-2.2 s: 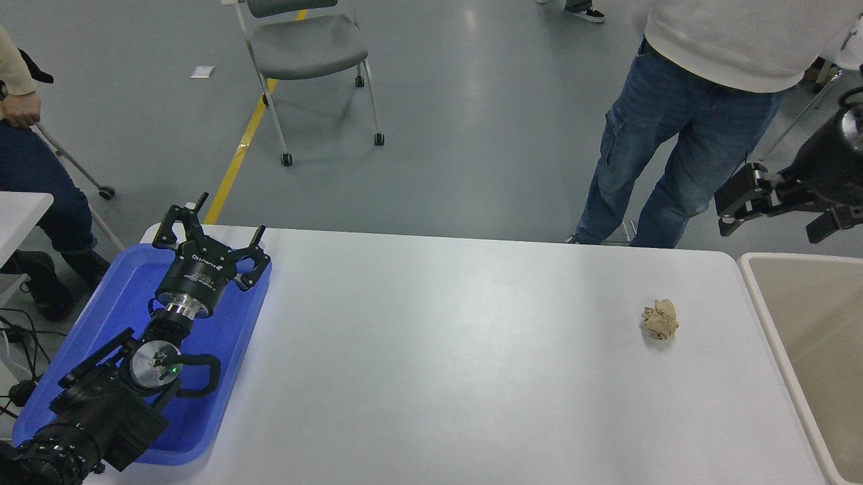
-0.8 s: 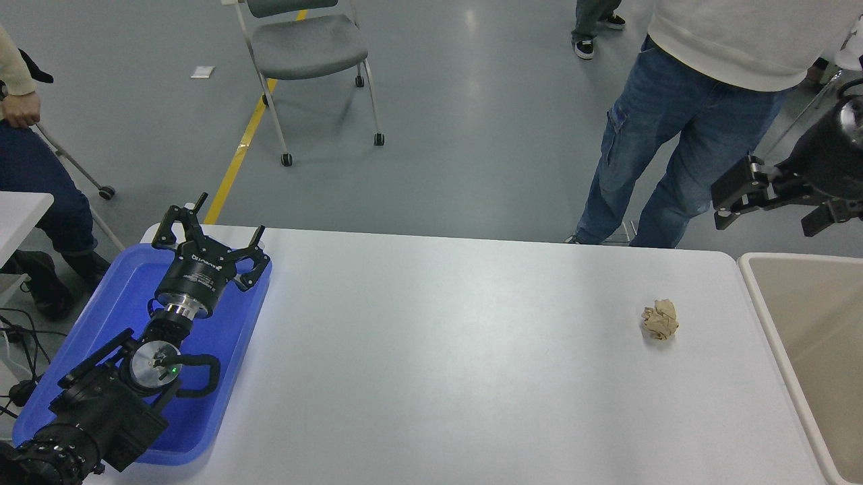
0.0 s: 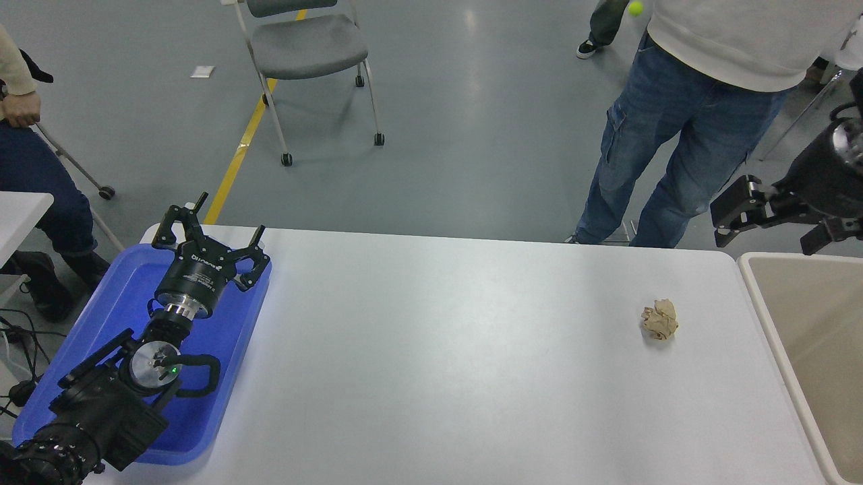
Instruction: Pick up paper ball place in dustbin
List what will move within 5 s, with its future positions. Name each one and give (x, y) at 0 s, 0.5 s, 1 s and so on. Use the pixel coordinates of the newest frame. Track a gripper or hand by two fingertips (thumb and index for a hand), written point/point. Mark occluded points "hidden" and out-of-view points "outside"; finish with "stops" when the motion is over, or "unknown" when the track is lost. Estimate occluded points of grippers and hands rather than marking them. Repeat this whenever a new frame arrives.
crumpled brown paper ball: (659, 321) (659, 321) (659, 321) (659, 321) (659, 321) (659, 321) (659, 321) (659, 320) (659, 318) (666, 328) (689, 351)
robot's right gripper: (724, 239)/(805, 247) (703, 280)/(776, 290) (668, 293)/(730, 304) (659, 299)/(714, 314) (649, 300)/(700, 318) (645, 304)/(694, 323) (643, 301)/(692, 319) (655, 311)/(671, 317) (663, 323)/(663, 323) (666, 319)/(666, 319) (688, 350)/(688, 350)

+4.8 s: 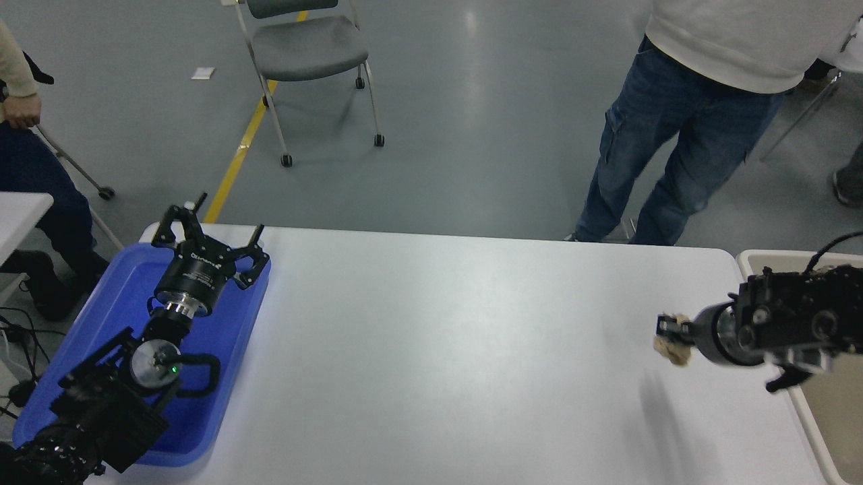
crumpled brown paper ball: (674, 341) (714, 369) (775, 323) (813, 273) (829, 251) hidden hidden hidden hidden hidden hidden
right hand: outside outside outside outside outside outside (794, 87)/(797, 102) (789, 75)/(782, 93) outside outside outside
robot's right gripper: (679, 337)/(679, 337) (714, 366)/(714, 366) (776, 323)/(776, 323) (818, 265)/(818, 265) (839, 249)/(839, 249) outside outside outside outside outside outside

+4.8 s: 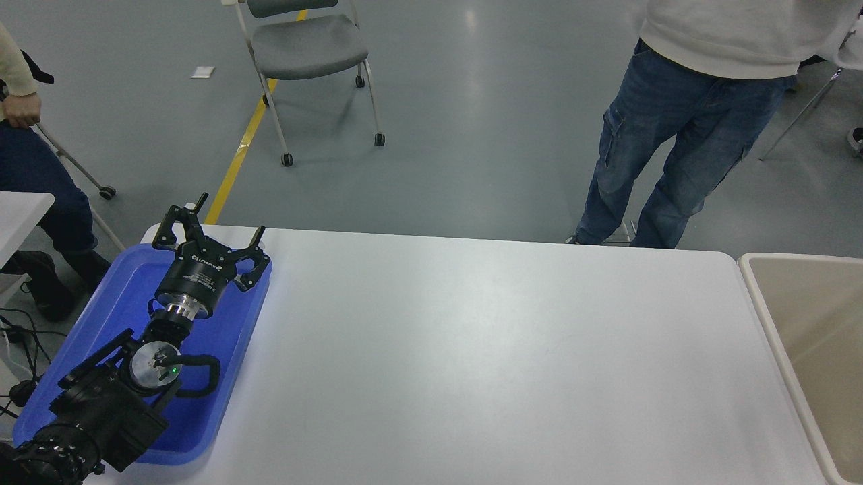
right hand: outside outside (787, 82)/(769, 117) (787, 70)/(774, 100) (780, 64)/(778, 89) (753, 87)/(774, 102) (780, 84)/(786, 102) (786, 83)/(785, 103) outside outside outside
robot's right gripper: outside outside outside (841, 357)/outside (807, 347)/outside (770, 344)/(841, 373) (742, 295)/(816, 314) (740, 256)/(818, 269) (758, 245)/(823, 279) (758, 208)/(779, 264) (778, 184)/(749, 236)

